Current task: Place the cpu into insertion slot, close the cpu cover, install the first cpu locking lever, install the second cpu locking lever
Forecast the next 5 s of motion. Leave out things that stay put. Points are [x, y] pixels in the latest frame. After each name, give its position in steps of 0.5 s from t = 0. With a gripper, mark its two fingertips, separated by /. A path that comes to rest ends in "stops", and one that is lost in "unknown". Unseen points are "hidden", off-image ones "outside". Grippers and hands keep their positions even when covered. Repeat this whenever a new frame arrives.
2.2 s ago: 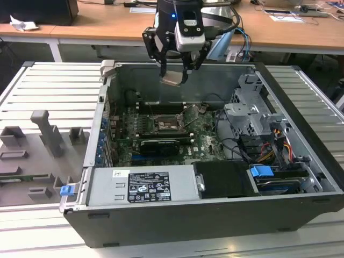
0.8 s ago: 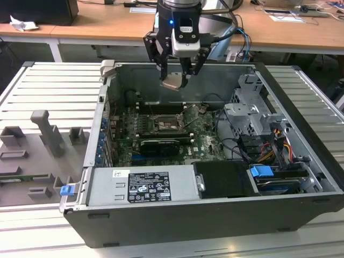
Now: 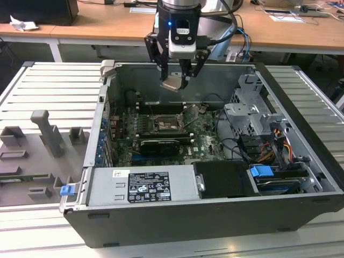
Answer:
gripper: [183, 88]/[166, 82] [182, 90]/[166, 83] [182, 91]/[166, 84] [181, 92]/[166, 84] [180, 93]/[165, 85] [180, 93]/[165, 85] [180, 94]/[165, 86] stops

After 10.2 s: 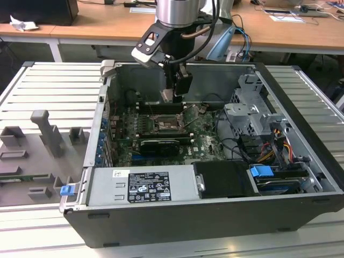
silver CPU chip: [171, 95] [171, 96] [170, 97] [170, 99] [170, 102] [169, 103] [169, 106] [168, 109] [168, 113] [168, 116] [168, 118]
gripper: [176, 103]/[171, 92] [176, 105]/[171, 93] [176, 106]/[170, 94] [175, 108]/[170, 96] [174, 110]/[170, 98] [174, 112]/[170, 100] [173, 115]/[170, 104] [172, 118]/[169, 106] [170, 126]/[168, 114] [169, 129]/[168, 117] [169, 128]/[167, 117]

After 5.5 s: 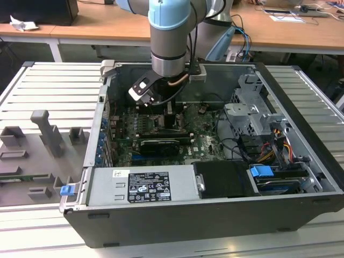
gripper: [169, 130]/[168, 118] [169, 130]/[168, 119] [169, 130]/[168, 119] [169, 130]/[168, 119] [169, 130]/[168, 119] [169, 131]/[168, 118] [169, 131]/[168, 118] [169, 131]/[168, 117] [169, 127]/[168, 118] [169, 123]/[169, 122] [169, 122]/[169, 122]

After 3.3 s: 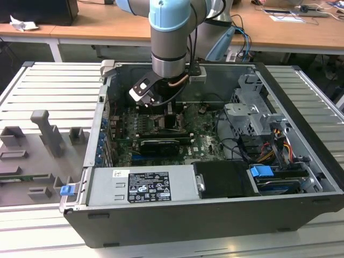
gripper: [169, 131]/[168, 118] [169, 129]/[168, 117] [169, 123]/[169, 122] [169, 122]/[169, 122] [169, 122]/[169, 121] [169, 121]/[169, 121] [169, 120]/[169, 120] [169, 117]/[169, 117] [169, 115]/[169, 115] stops

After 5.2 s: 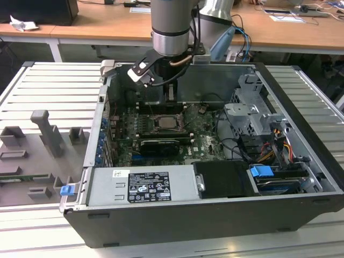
gripper: [170, 112]/[170, 112] [170, 108]/[170, 108] [171, 105]/[171, 104] [175, 105]/[175, 104] [179, 105]/[179, 104] [183, 105]/[183, 104] [188, 105]/[188, 105] [195, 107]/[195, 106] [199, 107]/[199, 107] stops

